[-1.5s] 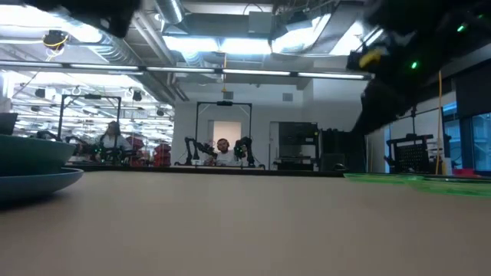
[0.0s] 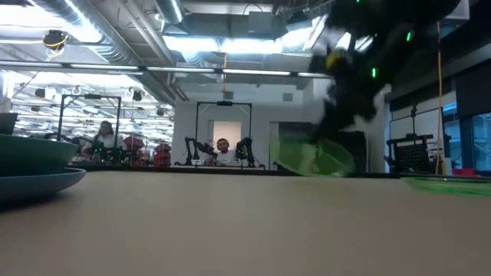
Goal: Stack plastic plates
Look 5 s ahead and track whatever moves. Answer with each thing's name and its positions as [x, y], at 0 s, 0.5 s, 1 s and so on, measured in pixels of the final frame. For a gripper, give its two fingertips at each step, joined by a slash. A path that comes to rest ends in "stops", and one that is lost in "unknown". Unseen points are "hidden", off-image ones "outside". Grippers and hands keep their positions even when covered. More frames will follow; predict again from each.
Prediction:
translucent green plate: [313, 156] [203, 125] [94, 94] [6, 69] hidden hidden hidden hidden hidden hidden hidden
translucent green plate: [457, 186] [457, 186] [457, 186] [457, 186] [457, 186] [457, 186] [457, 186] [457, 186] [421, 175] [350, 136] [306, 92]
robot's left gripper: outside outside outside outside outside outside outside outside outside outside [201, 21]/[190, 21]
robot's right gripper: [311, 142]/[311, 142] [252, 21]/[252, 21] outside outside outside [209, 22]/[193, 30] [401, 123]/[382, 118] outside/[485, 190] [480, 193]/[479, 192] [386, 122]/[386, 121] [352, 43]/[352, 43]

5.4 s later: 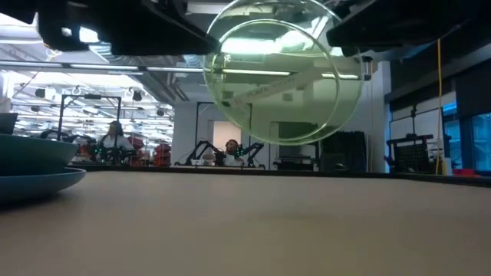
translucent green plate: [283, 70] [261, 68] [216, 53] [89, 42] hidden hidden hidden hidden hidden hidden hidden
robot's left gripper: [220, 47]/[209, 50] [211, 42]/[203, 41] [182, 31]/[181, 31] outside outside outside outside outside outside outside outside
robot's right gripper: [334, 36]/[334, 36] [323, 35]/[322, 35] [353, 15]/[332, 28] [359, 21]/[338, 35] [355, 17]/[336, 34] [400, 82]/[381, 96] outside outside outside [358, 149]/[353, 150] outside

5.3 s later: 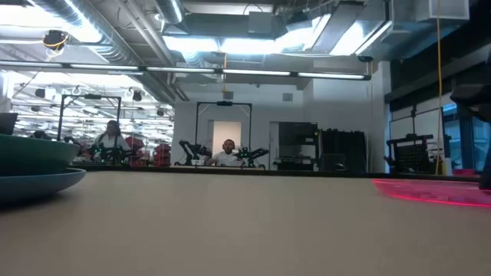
translucent pink plate: [451, 192] [426, 183] [341, 122] [305, 99] [283, 89] [262, 78] [154, 98] [45, 118] hidden hidden hidden
robot's left gripper: outside outside [148, 5]/outside [217, 70]/[205, 77] [222, 76]/[208, 80] [205, 69]/[204, 69] outside outside outside [124, 1]/outside [161, 44]/[161, 44]
robot's right gripper: outside [466, 193]/[464, 191] [381, 97]/[381, 97] [341, 44]/[341, 44] [334, 27]/[334, 27] [327, 30]/[318, 34] [365, 43]/[339, 48] [339, 60]/[321, 64] [320, 72]/[307, 74] [312, 105]/[308, 106] [345, 77]/[345, 78]

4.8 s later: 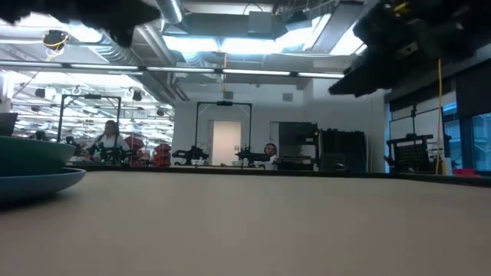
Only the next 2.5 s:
robot's left gripper: [158, 10]/[158, 10] [152, 67]/[152, 67] [133, 60]/[133, 60] [124, 63]/[124, 63] stops
robot's right gripper: [331, 90]/[330, 91] [369, 71]/[369, 72] [391, 69]/[390, 69] stops

